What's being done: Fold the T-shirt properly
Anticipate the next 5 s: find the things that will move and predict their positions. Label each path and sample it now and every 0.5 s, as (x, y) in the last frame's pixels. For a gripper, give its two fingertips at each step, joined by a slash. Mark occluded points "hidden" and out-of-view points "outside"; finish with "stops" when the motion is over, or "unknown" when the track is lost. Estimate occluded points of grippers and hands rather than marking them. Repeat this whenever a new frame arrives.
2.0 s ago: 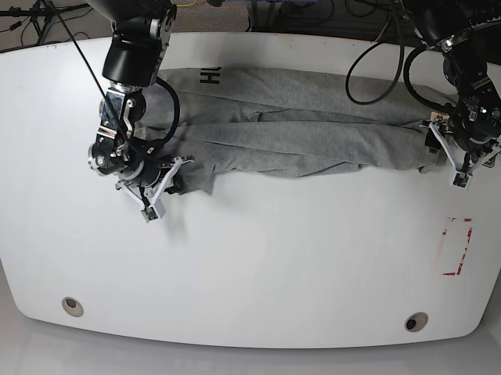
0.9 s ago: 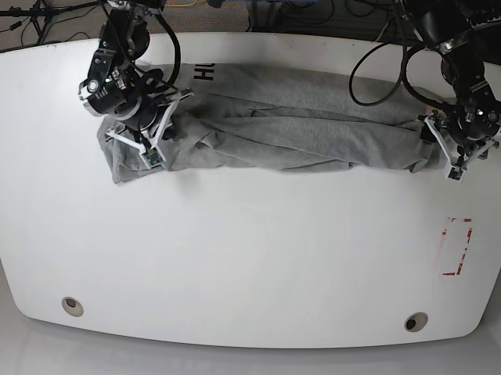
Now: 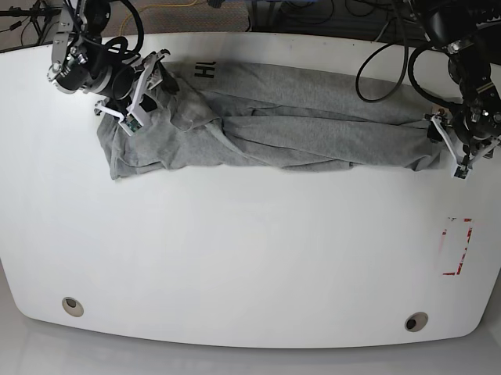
robot's left gripper: (462, 155)/(435, 146) (462, 157)/(435, 148) (461, 156)/(434, 147) (461, 156)/(434, 147) (461, 157)/(435, 148) (462, 157)/(435, 148) (462, 157)/(435, 149) (452, 160)/(426, 150) stops
robot's right gripper: (176, 95)/(157, 108) (172, 129)/(152, 141) (176, 143)/(155, 152) (189, 137)/(168, 147) (225, 95)/(204, 110) (206, 80)/(187, 95) (176, 76)/(156, 90) (176, 114)/(156, 127) (197, 116)/(178, 129) (169, 87)/(156, 95) (159, 79)/(147, 87)

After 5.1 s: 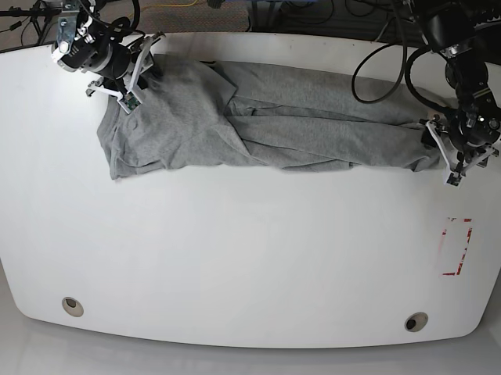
grey T-shirt with black lettering: (274, 118) (274, 118) (274, 118) (274, 118) (273, 118) (271, 118) (271, 119) (262, 123) (239, 125) (231, 124) (227, 123)
robot's left gripper: (455, 163)/(428, 153) (463, 185)/(434, 175) (479, 167)/(447, 167) (470, 143)/(442, 145) (452, 141)/(424, 141) (430, 140)/(427, 140) (439, 151)/(435, 151) (400, 174)/(397, 171) (324, 165)/(321, 162) (288, 156)/(285, 152) (274, 154)/(265, 142)
robot's right gripper: (160, 80)/(147, 88) (157, 128)/(145, 135) (171, 120)/(159, 126) (173, 118)/(161, 123) (173, 118)/(161, 124) (173, 118)/(161, 124) (173, 119)/(161, 125) stops

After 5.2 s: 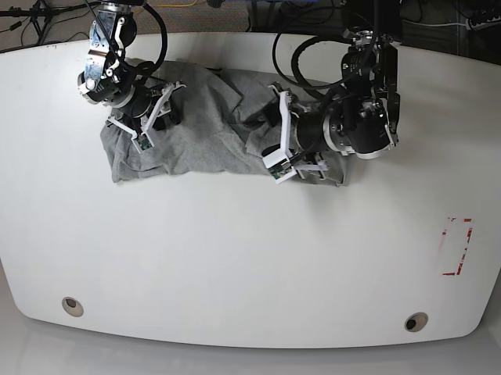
grey T-shirt with black lettering: (225, 123) (227, 123) (228, 122) (235, 121) (236, 120) (236, 120) (236, 120) (236, 119) (235, 120) (237, 128) (259, 132)
robot's left gripper: (259, 157)/(243, 132) (309, 192)/(287, 170) (339, 163)/(327, 153) (357, 137)/(346, 128) (358, 139)/(346, 129) (358, 138)/(346, 128) (358, 138)/(345, 128) (358, 138)/(346, 128) (354, 138)/(341, 128) (345, 142)/(332, 132) (334, 151)/(321, 143)
robot's right gripper: (176, 121)/(164, 126) (176, 121)/(165, 126) (172, 125)/(159, 131) (153, 143)/(129, 150) (119, 147)/(87, 142) (111, 129)/(88, 120) (146, 126)/(124, 121) (159, 121)/(146, 119) (145, 116)/(144, 116) (166, 139)/(165, 140) (242, 144)/(240, 145)

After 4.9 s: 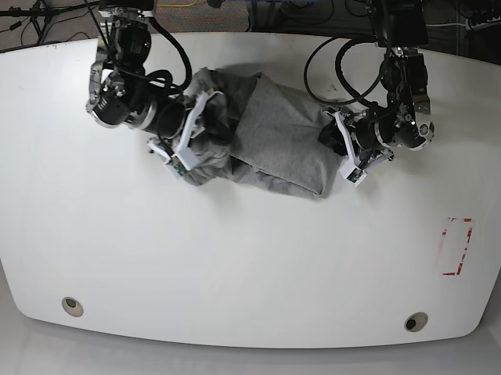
grey T-shirt with black lettering: (255, 131) (272, 135) (276, 136) (276, 136) (277, 136) (278, 136) (279, 135) (281, 135) stops
robot's left gripper: (335, 150)/(322, 142) (332, 151)/(319, 144) (331, 151)/(318, 144) (331, 151)/(318, 144) (331, 155)/(318, 148) (348, 171)/(335, 166) (405, 182)/(393, 179) (422, 165)/(410, 162) (431, 162)/(419, 160) stops
robot's right gripper: (223, 141)/(221, 142) (270, 144)/(268, 146) (296, 147)/(293, 150) (320, 157)/(295, 183) (310, 148)/(288, 172) (273, 149)/(255, 167) (242, 135)/(225, 152) (262, 121)/(245, 138) (339, 115)/(324, 136) (289, 115)/(273, 135) (293, 120)/(278, 141)

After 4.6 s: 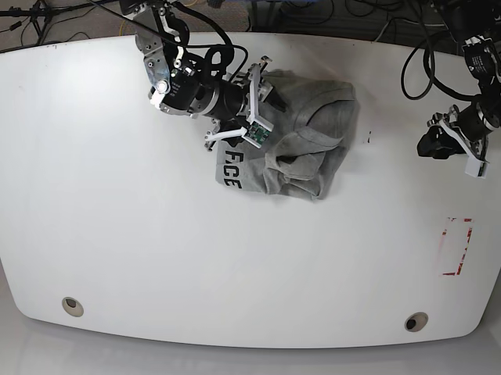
grey T-shirt with black lettering: (283, 134) (283, 134) (287, 138) (288, 138) (288, 138) (288, 138) (290, 136) (291, 134) (306, 151) (319, 170) (319, 170)
robot's left gripper: (435, 163)/(423, 161) (434, 163)/(422, 161) (434, 156)/(422, 154) (403, 164)/(390, 157) (324, 141)/(312, 127) (306, 127)/(293, 113) (314, 132)/(303, 118) (335, 163)/(324, 150) (348, 196)/(337, 185) (363, 249)/(350, 236) (349, 181)/(337, 167)
robot's right gripper: (285, 112)/(270, 132) (305, 130)/(289, 150) (342, 184)/(326, 205) (291, 157)/(275, 177) (243, 176)/(240, 178) (245, 184)/(242, 185) (229, 168)/(227, 169) (240, 129)/(237, 131) (246, 122)/(244, 124) (246, 130)/(243, 132) (259, 162)/(257, 164)

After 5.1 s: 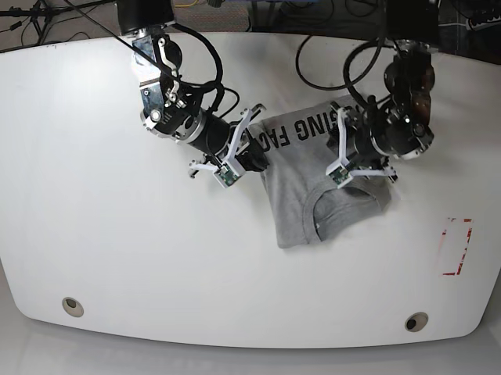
grey T-shirt with black lettering: (319, 170) (324, 163) (335, 159) (335, 160) (335, 160) (344, 160) (390, 157) (436, 155) (476, 145) (483, 139) (481, 141)
robot's left gripper: (341, 165)/(329, 151) (342, 137)/(329, 125) (371, 144)/(359, 130) (376, 171)/(364, 157) (360, 202)/(332, 185) (342, 184)/(310, 174) (376, 178)/(346, 169) (443, 170)/(416, 160) (491, 149)/(467, 137) (497, 139)/(472, 126) (463, 184)/(435, 169)
robot's right gripper: (262, 168)/(260, 170) (266, 173)/(264, 175) (272, 139)/(269, 140) (262, 138)/(260, 140) (257, 143)/(254, 145) (256, 142)/(253, 144) (248, 143)/(246, 145) (229, 153)/(226, 154) (229, 145)/(226, 146) (229, 145)/(226, 147) (199, 164)/(196, 165)

